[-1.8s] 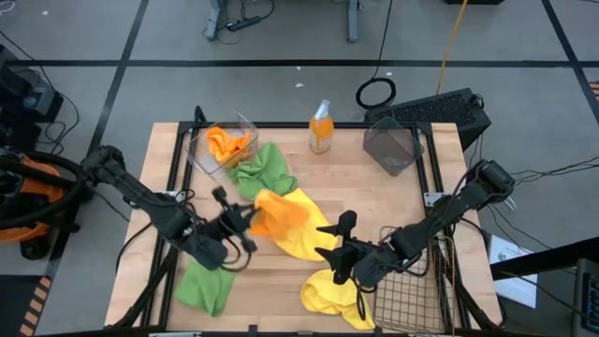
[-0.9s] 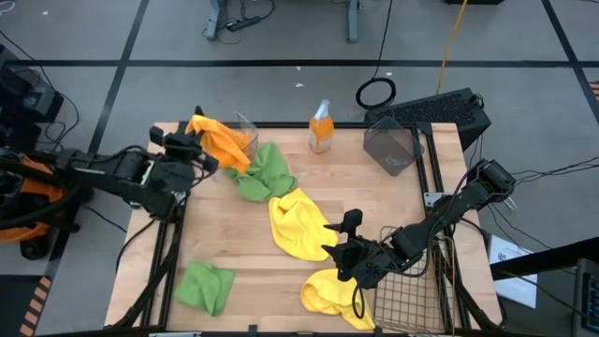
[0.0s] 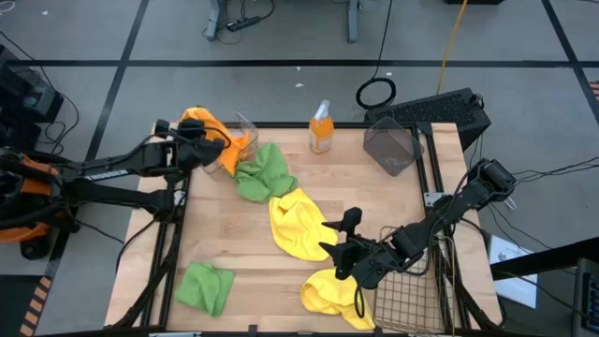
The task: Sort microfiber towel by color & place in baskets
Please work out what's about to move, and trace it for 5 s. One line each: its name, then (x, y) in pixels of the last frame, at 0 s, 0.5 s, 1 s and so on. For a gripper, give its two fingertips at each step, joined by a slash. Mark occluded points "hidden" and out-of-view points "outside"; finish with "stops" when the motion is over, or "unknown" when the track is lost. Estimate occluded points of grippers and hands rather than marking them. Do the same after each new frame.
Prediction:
orange towel: (209, 136) (213, 127) (225, 147) (226, 153) (223, 153) stops
robot's left gripper: (197, 117)/(198, 117) (197, 110)/(198, 110) (212, 135)/(213, 135) (214, 135)/(215, 136) (216, 137)/(217, 138) (212, 136)/(219, 141) (203, 137)/(215, 148) (225, 159)/(226, 175) (229, 163)/(229, 171) (222, 142)/(222, 142) (223, 140)/(223, 140)
robot's right gripper: (320, 241)/(322, 223) (320, 241)/(322, 222) (320, 241)/(323, 222) (321, 242)/(323, 223) (307, 222)/(309, 203) (278, 214)/(276, 196) (251, 192)/(253, 176) (245, 189)/(246, 175) (258, 193)/(258, 181) (276, 205)/(275, 195) (301, 215)/(298, 206)

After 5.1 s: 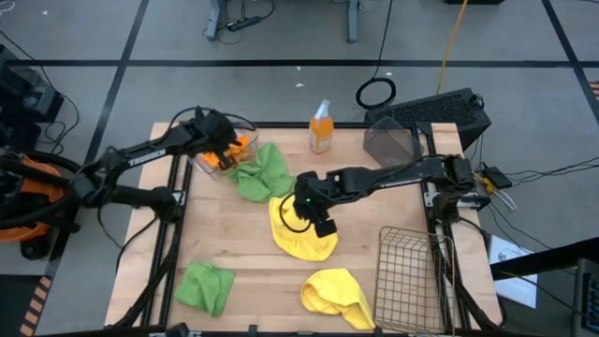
green towel: (264, 174) (264, 174) (264, 174) (264, 174) (264, 174) (265, 174) (268, 173) (272, 170) (273, 170) (277, 170) (286, 180)
robot's left gripper: (226, 143)/(226, 143) (228, 152)/(229, 153) (217, 138)/(224, 147) (219, 143)/(227, 157) (239, 180)/(243, 196) (252, 181)/(255, 197) (250, 173)/(253, 189) (252, 183)/(253, 185) (260, 180)/(260, 181) (268, 173)/(268, 173) (277, 179)/(278, 180)
robot's right gripper: (305, 215)/(302, 206) (316, 212)/(314, 203) (316, 212)/(314, 203) (319, 217)/(317, 208) (312, 219)/(311, 210) (308, 235)/(307, 226) (309, 237)/(307, 227) (310, 241)/(309, 231) (314, 250)/(311, 240) (299, 240)/(299, 229) (294, 212)/(299, 194)

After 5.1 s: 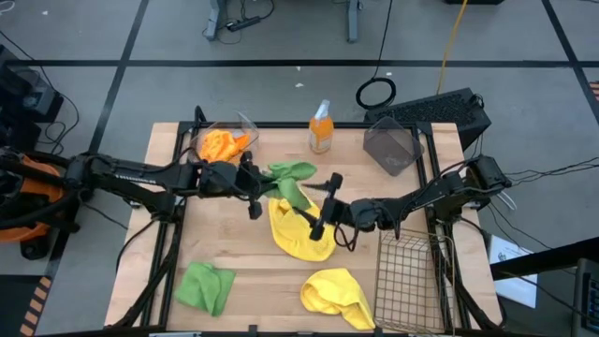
green towel: (288, 182) (291, 189) (296, 198) (297, 206) (294, 208) (307, 194) (344, 154) (380, 119) (389, 134) (391, 139) (391, 142)
robot's left gripper: (280, 183)/(280, 184) (286, 195)/(286, 196) (292, 214)/(292, 216) (291, 213)/(289, 231) (279, 223)/(277, 242) (260, 223)/(259, 241) (258, 216)/(260, 234) (261, 209)/(265, 227) (262, 208)/(265, 225) (265, 213)/(268, 230) (266, 214)/(269, 231)
robot's right gripper: (293, 207)/(301, 185) (289, 212)/(295, 184) (289, 218)/(291, 191) (289, 213)/(290, 204) (290, 211)/(290, 209) (298, 206)/(298, 204) (340, 151)/(341, 150) (369, 118)/(370, 117) (381, 123)/(382, 122) (378, 135)/(379, 134) (378, 140)/(382, 135)

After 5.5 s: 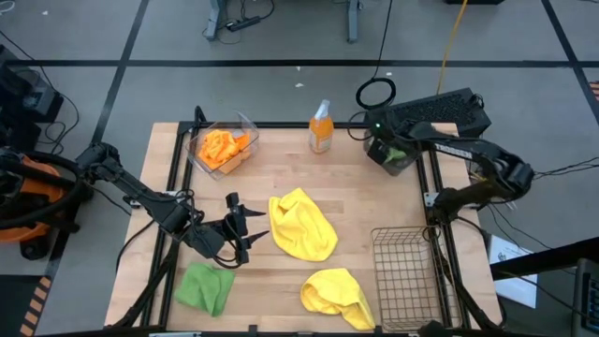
robot's right gripper: (379, 142)/(389, 131) (393, 144)/(398, 140) (383, 150)/(389, 146) (385, 147)/(388, 145) (394, 142)/(394, 142) (389, 146)/(392, 144) (398, 125)/(411, 117) (398, 130)/(404, 126) (391, 133)/(392, 133) (388, 145)/(388, 144) (387, 145)/(389, 144)

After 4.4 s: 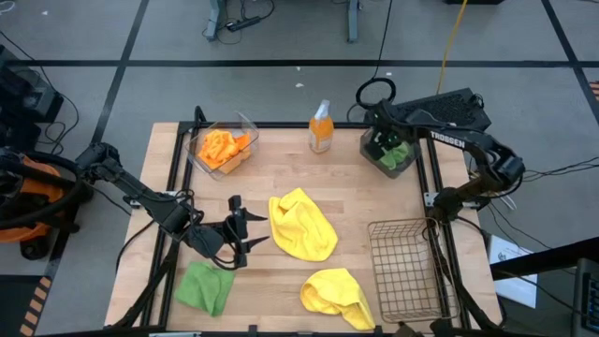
green towel: (206, 287) (206, 287) (206, 287) (206, 287) (206, 287) (209, 295) (212, 295) (235, 249) (254, 222) (271, 207) (279, 214)
robot's left gripper: (268, 219)/(269, 237) (268, 220)/(269, 238) (255, 223)/(258, 238) (224, 249)/(228, 263) (199, 254)/(208, 276) (202, 267)/(211, 289) (213, 279)/(215, 285) (238, 243)/(239, 245) (250, 201)/(251, 203) (269, 199)/(270, 201) (284, 215)/(284, 217)
robot's right gripper: (385, 143)/(385, 142) (387, 147)/(388, 146) (386, 147)/(396, 140) (367, 170)/(376, 159) (351, 203)/(355, 189) (344, 215)/(348, 200) (336, 225)/(337, 208) (316, 241)/(315, 222) (291, 243)/(292, 223) (267, 230)/(276, 207) (266, 226)/(274, 204)

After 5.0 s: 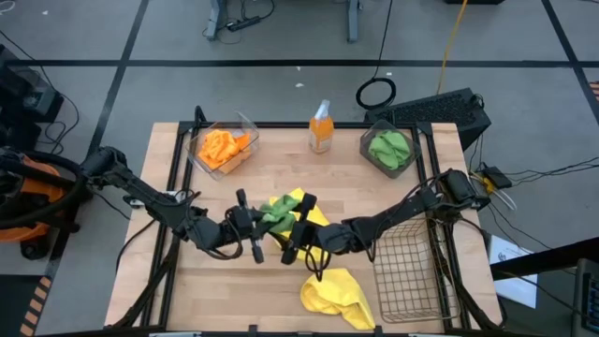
green towel: (279, 214) (283, 218) (307, 203) (362, 140) (377, 128) (381, 132) (384, 137) (387, 142) stops
robot's left gripper: (284, 215)/(284, 217) (285, 221)/(286, 228) (260, 202)/(270, 222) (257, 196)/(269, 215) (272, 198)/(281, 217) (274, 200)/(282, 219) (275, 203)/(283, 223) stops
robot's right gripper: (266, 226)/(274, 204) (271, 218)/(272, 217) (305, 202)/(305, 201) (364, 143)/(364, 142) (380, 132)/(381, 131) (390, 148)/(390, 147) (391, 156)/(394, 153) (392, 146)/(403, 136) (394, 136)/(400, 130) (392, 129)/(394, 127) (389, 140)/(389, 139)

